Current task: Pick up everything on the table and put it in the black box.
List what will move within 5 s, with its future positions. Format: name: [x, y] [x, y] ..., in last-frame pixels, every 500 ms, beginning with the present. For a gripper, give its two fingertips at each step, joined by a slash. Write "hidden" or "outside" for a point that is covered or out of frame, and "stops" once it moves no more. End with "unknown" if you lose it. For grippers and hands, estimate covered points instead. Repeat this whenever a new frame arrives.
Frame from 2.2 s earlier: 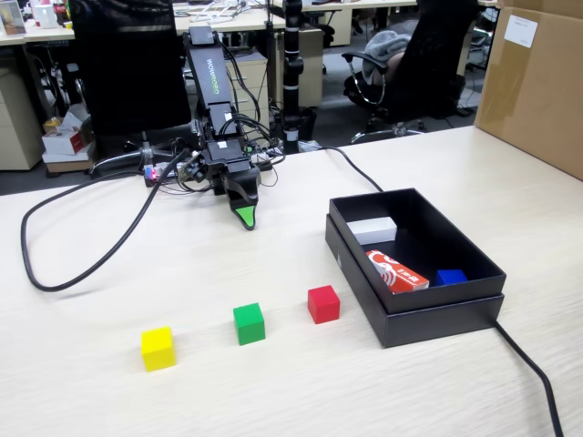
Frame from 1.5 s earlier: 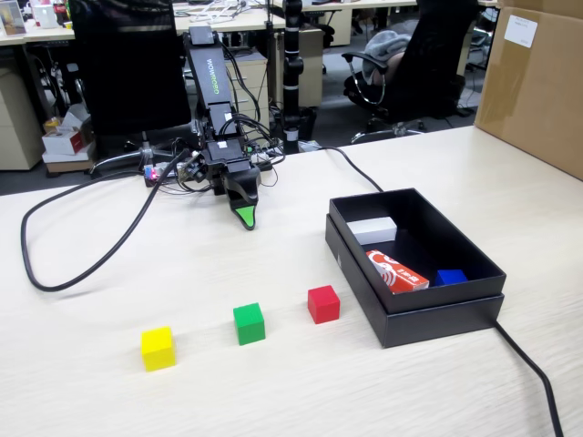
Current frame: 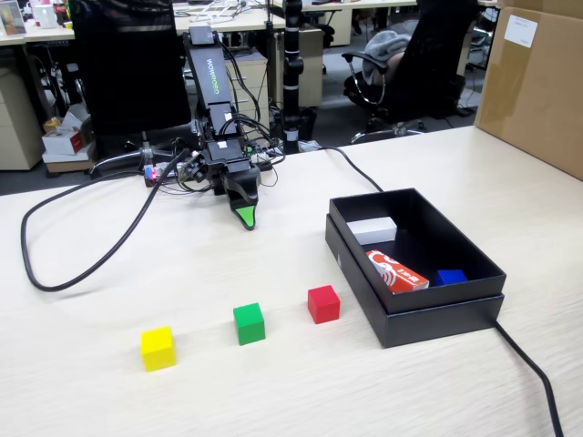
black robot gripper: [250, 228]/[253, 203] [250, 228]/[253, 203] [250, 228]/[253, 203] [250, 228]/[253, 203] [250, 228]/[253, 203] [250, 228]/[253, 203] [252, 227]/[256, 202] [257, 227]/[265, 203] [267, 190]/[275, 166] [278, 179]/[288, 157] [293, 225]/[308, 220]

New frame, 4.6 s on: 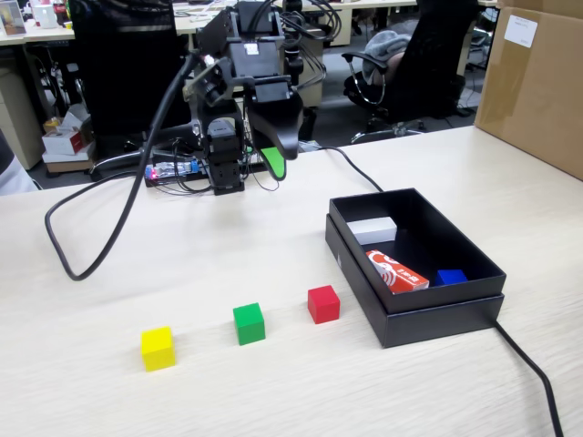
red cube: [323, 304] [323, 304] [323, 304] [323, 304] [323, 304] [323, 304] [322, 303] [317, 263] [326, 213] [390, 181] [384, 219]
black robot gripper: [281, 178]/[291, 157] [296, 237]/[312, 236] [309, 285]/[331, 301] [314, 295]/[337, 312] [316, 299]/[338, 318] [316, 299]/[338, 318] [317, 297]/[331, 315] [311, 258]/[325, 276] [319, 212]/[336, 225] [382, 183]/[405, 189] [377, 218]/[399, 229]

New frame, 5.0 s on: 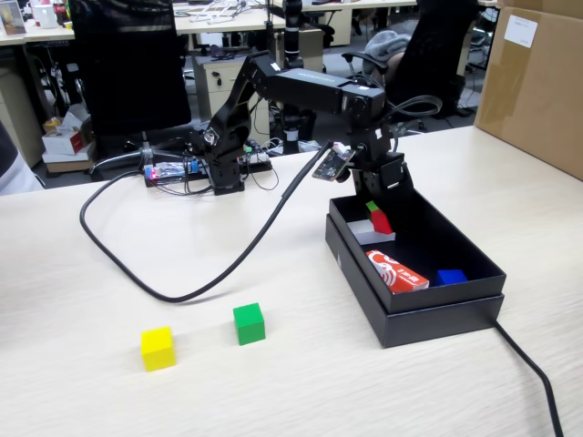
red cube: [384, 219] [392, 247] stops
black robot gripper: [377, 218]/[399, 229] [376, 225]/[408, 229] [315, 243]/[336, 239] [254, 260]/[264, 249] [247, 294]/[256, 291] [245, 309]/[255, 312] [247, 311]/[258, 318] [249, 314]/[261, 324] [245, 307]/[258, 320] [240, 300]/[256, 316] [240, 312]/[257, 327]

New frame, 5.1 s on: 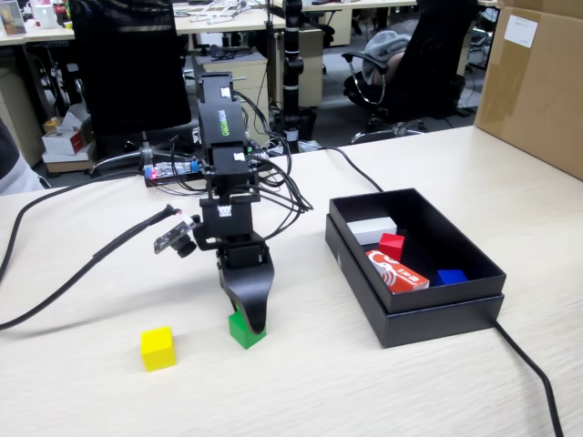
green cube: [247, 327] [244, 319] [243, 308] [252, 273] [345, 188] [380, 195] [367, 228] [358, 249] stops
black robot gripper: [240, 315]/[258, 330] [240, 313]/[253, 328] [240, 306]/[252, 322] [248, 269]/[263, 287] [339, 185]/[364, 194] [373, 188]/[400, 197] [364, 219]/[393, 227] [346, 231]/[378, 223] [266, 263]/[267, 246] [226, 285]/[214, 283] [186, 306]/[162, 319]

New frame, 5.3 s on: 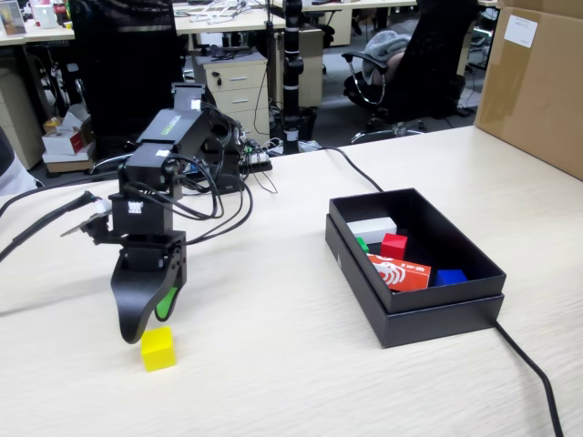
yellow cube: [158, 349] [158, 349] [158, 348] [159, 347] [163, 331] [182, 296] [282, 242] [383, 188] [382, 224] [382, 246] [382, 246]
black robot gripper: [162, 320]/[131, 341] [173, 338]/[148, 360] [172, 337]/[151, 360] [169, 334]/[151, 358] [169, 330]/[157, 350] [185, 293]/[179, 314] [280, 239]/[290, 254] [374, 186]/[400, 194] [374, 212]/[402, 217] [354, 234]/[379, 237] [304, 250]/[320, 251]

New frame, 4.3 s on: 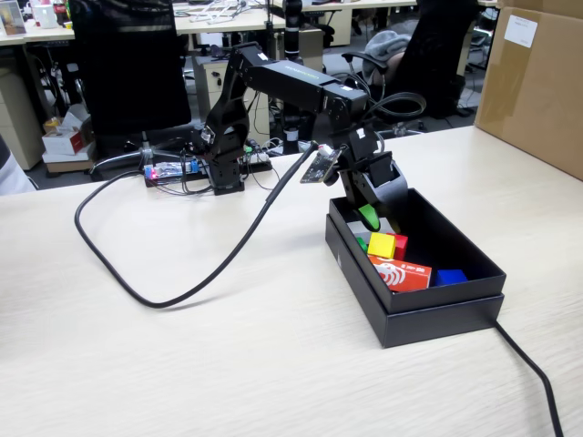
black robot gripper: [374, 228]/[403, 231] [324, 244]/[344, 245] [273, 260]/[285, 259] [260, 266]/[270, 261] [258, 246]/[268, 229] [252, 233]/[258, 209] [249, 232]/[252, 207] stops

